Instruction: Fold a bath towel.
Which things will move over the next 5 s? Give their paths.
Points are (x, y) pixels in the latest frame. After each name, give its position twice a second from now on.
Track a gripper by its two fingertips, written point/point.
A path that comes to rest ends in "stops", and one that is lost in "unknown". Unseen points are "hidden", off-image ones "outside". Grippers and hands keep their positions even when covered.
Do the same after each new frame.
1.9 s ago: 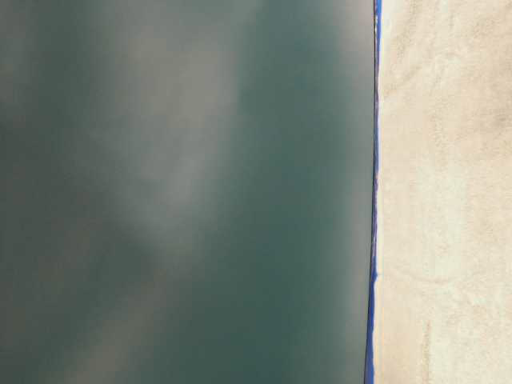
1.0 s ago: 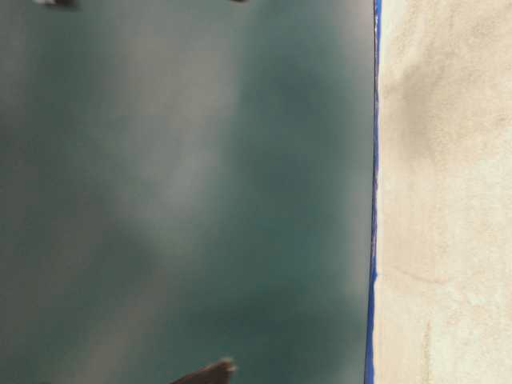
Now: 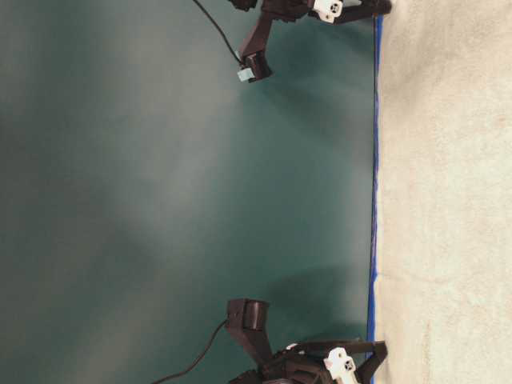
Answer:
pale green bath towel: (445, 192) (444, 194) (442, 195) (456, 197) (469, 198) (497, 203) (505, 208) stops
left gripper: (386, 352)/(384, 344) (379, 356)/(377, 350) (371, 360)/(370, 356) outside outside outside outside outside outside outside outside

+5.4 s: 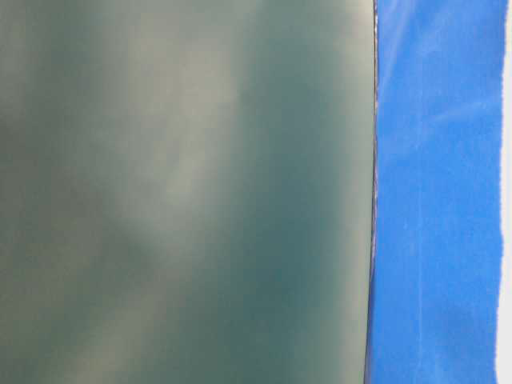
pale green bath towel: (506, 210) (445, 206) (384, 202) (325, 207) (281, 205) (291, 202) (376, 196) (445, 175) (450, 165) stops
right gripper: outside outside outside (185, 55)/(185, 50) outside outside outside (328, 100)/(325, 90) (337, 85)/(330, 64) (359, 8)/(353, 4) (397, 0)/(391, 0)

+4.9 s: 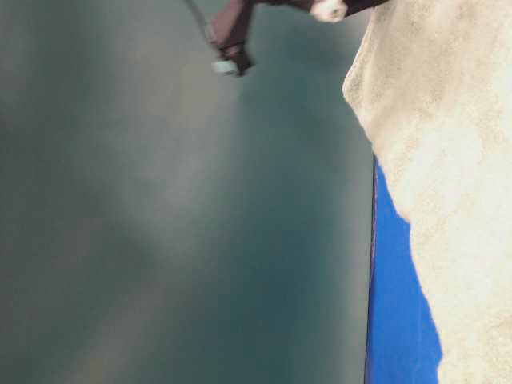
pale green bath towel: (450, 166) (450, 166) (449, 165) (448, 164) (443, 164) (459, 201) (460, 210) (455, 208) (451, 206) stops
right gripper: (394, 0)/(387, 0) (404, 0)/(399, 0) outside outside (373, 74)/(371, 67) (463, 180)/(461, 171) (472, 174)/(466, 160) (447, 124)/(436, 102) (426, 81)/(410, 52) stops

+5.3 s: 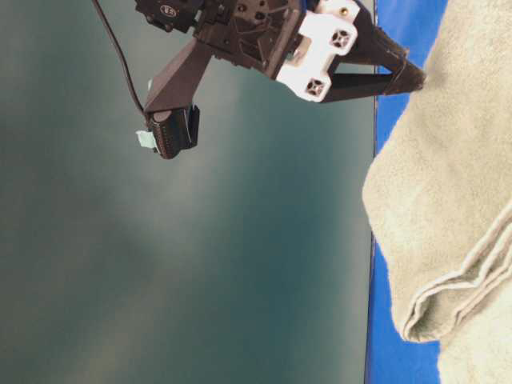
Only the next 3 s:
pale green bath towel: (451, 206) (451, 206) (451, 206) (447, 199) (440, 189) (436, 183) (438, 191)
left gripper: outside outside outside outside (420, 58)/(412, 36) (427, 55)/(403, 21) (335, 87)/(294, 63)
right gripper: (425, 81)/(409, 53) (420, 54)/(403, 29) outside outside outside outside outside

